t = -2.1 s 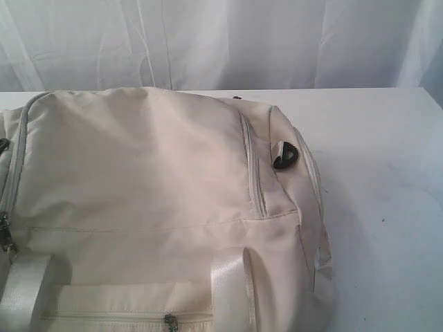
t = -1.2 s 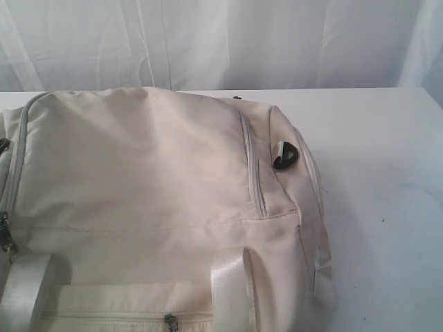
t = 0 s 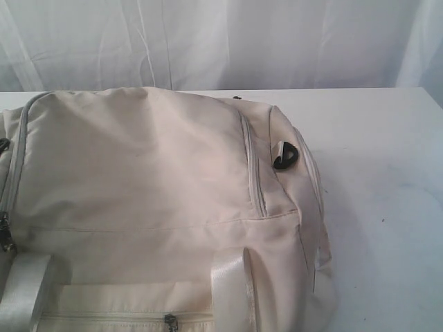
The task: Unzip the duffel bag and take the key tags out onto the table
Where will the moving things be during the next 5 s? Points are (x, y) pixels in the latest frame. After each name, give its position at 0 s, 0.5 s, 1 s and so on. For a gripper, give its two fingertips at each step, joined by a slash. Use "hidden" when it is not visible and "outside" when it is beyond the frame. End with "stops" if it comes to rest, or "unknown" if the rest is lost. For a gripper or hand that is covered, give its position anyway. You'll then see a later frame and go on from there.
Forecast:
robot's right gripper: outside (435, 176)/(435, 176) (412, 191)/(412, 191) (389, 204)/(393, 202) (323, 212)/(357, 199) (262, 209)/(288, 194) (266, 212)/(270, 208) (299, 199)/(304, 198) (299, 198)/(304, 196) (295, 200)/(299, 198) (289, 153)/(334, 141)

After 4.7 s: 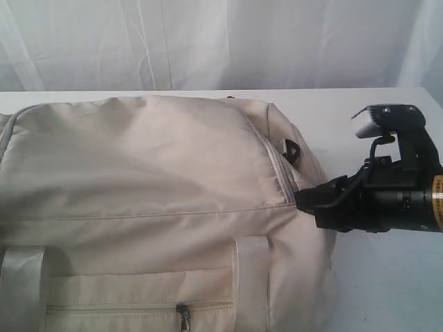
beige duffel bag: (158, 219) (158, 219) (158, 219) (158, 219) (158, 219) (163, 215) (176, 212) stops
robot's left gripper: outside outside outside outside outside outside outside outside outside outside/(11, 246) outside
robot's right gripper: (296, 199)/(315, 193) (306, 97)/(357, 86) (268, 90)/(308, 94) (251, 118)/(284, 122) (264, 120)/(268, 121) (279, 103)/(283, 103) (303, 97)/(307, 99) (298, 91)/(314, 98) (258, 49)/(285, 45) (83, 232)/(120, 189) (26, 237)/(69, 199)

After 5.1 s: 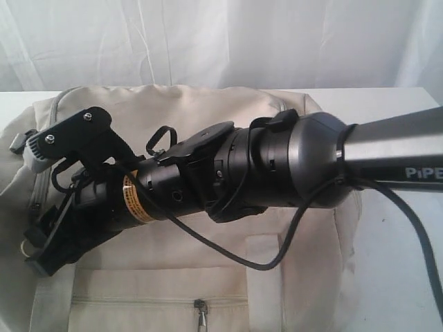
robot's left gripper: outside outside outside outside stops
robot's right gripper: (24, 239)/(66, 202) (20, 248)/(48, 213) (16, 277)/(35, 240) (30, 260)/(57, 224) (32, 215)/(49, 201) (28, 200)/(41, 190) (29, 232)/(69, 200) (51, 227)/(58, 222) (52, 222)/(54, 220) (49, 223)/(63, 212) (49, 223)/(64, 211)

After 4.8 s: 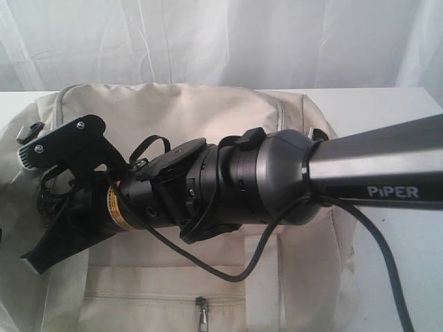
robot's left gripper: outside/(1, 237) outside/(1, 237) outside/(1, 238) outside/(2, 245) outside/(2, 254) outside/(2, 254) outside outside/(30, 203) outside/(38, 127) (34, 107)/(68, 118) (45, 115)/(54, 118)
robot's right gripper: (49, 223)/(63, 211) (53, 219)/(64, 211) (57, 194)/(58, 193) (51, 142)/(51, 141) (52, 75)/(53, 75) (69, 63)/(70, 63) (54, 63)/(55, 62) (40, 52)/(41, 51) (27, 52)/(28, 51) (27, 45)/(28, 44) (49, 39)/(50, 39)

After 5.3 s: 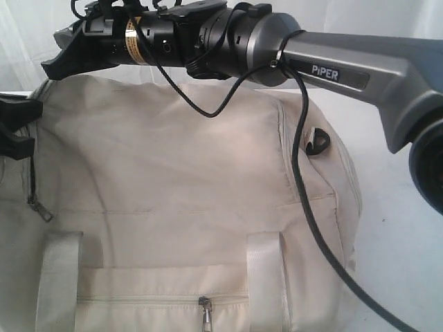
robot's left gripper: (32, 105)/(41, 108) (2, 95)/(13, 98) outside outside outside outside outside outside outside outside/(4, 112) (46, 76)/(78, 109)
robot's right gripper: (61, 35)/(62, 34) (75, 34)/(76, 33) (100, 56)/(101, 55) (130, 70)/(131, 70) (164, 70)/(165, 70) (197, 55)/(198, 54) (260, 65)/(261, 64) (277, 72)/(277, 72) (294, 91)/(294, 91) (298, 95)/(299, 95) (295, 95)/(296, 95)

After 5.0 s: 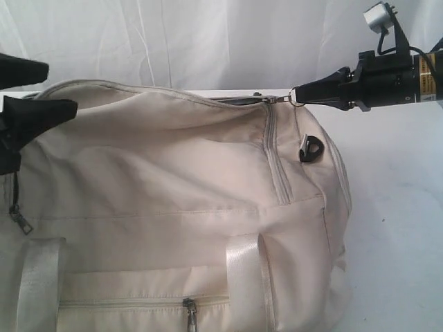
beige duffel bag: (168, 212) (168, 213) (168, 214) (168, 214) (168, 215) (168, 215) (168, 212) (168, 210) (169, 208) (169, 204) (168, 203)
robot's left gripper: (46, 76)/(78, 109) (125, 77)/(145, 106) (235, 81)/(255, 114) (245, 108)/(257, 138) (239, 112)/(243, 119) (240, 113)/(241, 117) (233, 89)/(235, 93) (231, 79)/(233, 83) (230, 77)/(234, 80) (228, 57)/(231, 60) (223, 52)/(226, 55)
robot's right gripper: (295, 95)/(296, 95) (292, 96)/(292, 96) (292, 96)/(292, 96) (292, 96)/(293, 96) (292, 96)/(292, 96) (292, 96)/(292, 96) (292, 93)/(292, 93) (292, 92)/(293, 92) (304, 91)/(304, 91) (298, 87)/(298, 87) (294, 88)/(294, 88)

